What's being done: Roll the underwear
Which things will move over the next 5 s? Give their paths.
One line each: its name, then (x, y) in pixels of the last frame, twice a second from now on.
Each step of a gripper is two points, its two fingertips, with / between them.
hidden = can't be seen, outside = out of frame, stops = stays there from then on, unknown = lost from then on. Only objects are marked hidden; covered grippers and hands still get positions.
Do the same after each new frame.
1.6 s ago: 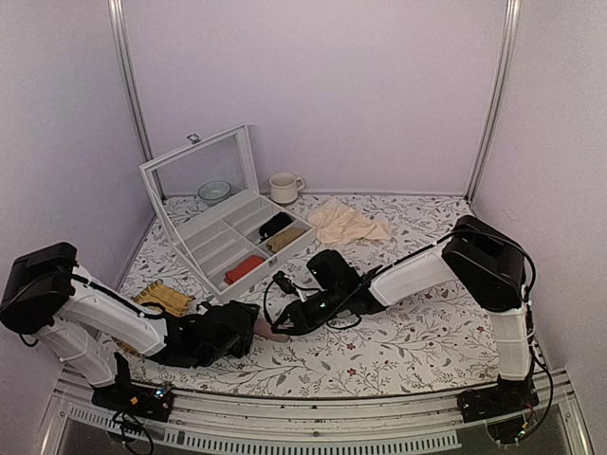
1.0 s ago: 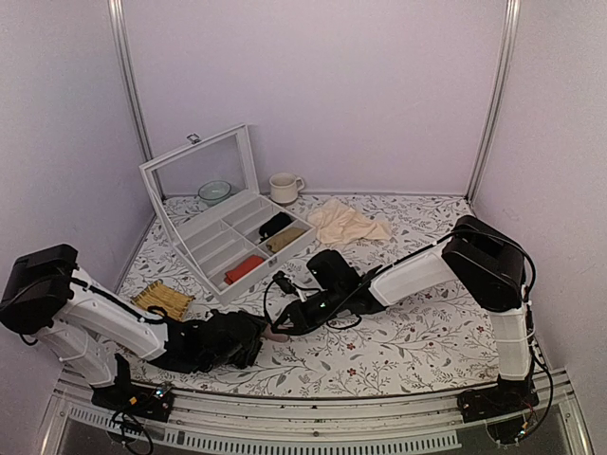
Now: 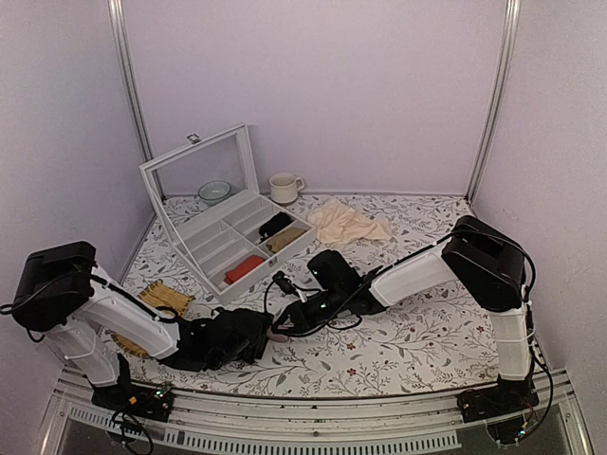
rolled pink underwear: (267, 329) (267, 329) (267, 330) (260, 319) (253, 277) (233, 205) (239, 221) (241, 236) (243, 251) (234, 252) (224, 252)
robot's left gripper: (266, 333)/(271, 314) (266, 331)/(269, 321) (267, 327)/(267, 324) (258, 323)/(258, 319) (252, 273)/(254, 270) (231, 197)/(234, 194) (241, 224)/(243, 223) (230, 235)/(232, 235) (244, 252)/(246, 252) (230, 252)/(233, 252) (224, 253)/(226, 253)
robot's right gripper: (276, 335)/(279, 334) (276, 335)/(279, 334) (276, 336)/(280, 334) (299, 339)/(308, 336) (327, 297)/(338, 297) (325, 280)/(337, 281) (334, 272)/(345, 273) (334, 277)/(344, 278) (337, 284)/(347, 285) stops

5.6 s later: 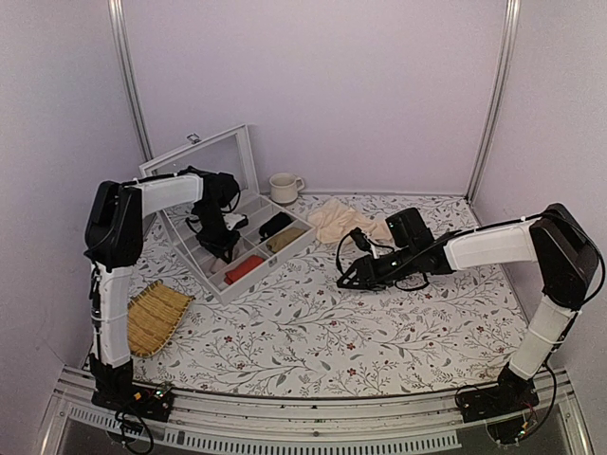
robot's left gripper: (226, 260)/(229, 261) (228, 262)/(230, 264) (227, 260)/(233, 264) (226, 258)/(236, 263) (226, 250)/(236, 256) (223, 207)/(236, 211) (228, 243)/(229, 243) (228, 246)/(228, 246) (229, 247)/(229, 247) (239, 254)/(239, 254) (235, 251)/(238, 252)
robot's right gripper: (338, 283)/(348, 284) (338, 283)/(348, 285) (338, 284)/(347, 285) (338, 284)/(347, 285) (338, 283)/(347, 285) (334, 273)/(343, 275) (332, 266)/(341, 269) stops

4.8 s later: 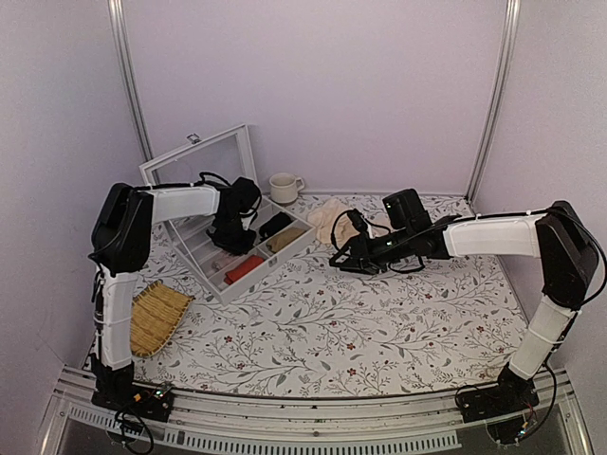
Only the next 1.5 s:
robot's left gripper: (238, 253)/(238, 253) (226, 220)/(234, 222) (200, 191)/(226, 190) (194, 191)/(229, 189)
robot's right gripper: (331, 263)/(340, 267) (332, 263)/(342, 267) (334, 261)/(352, 267) (336, 246)/(362, 256)

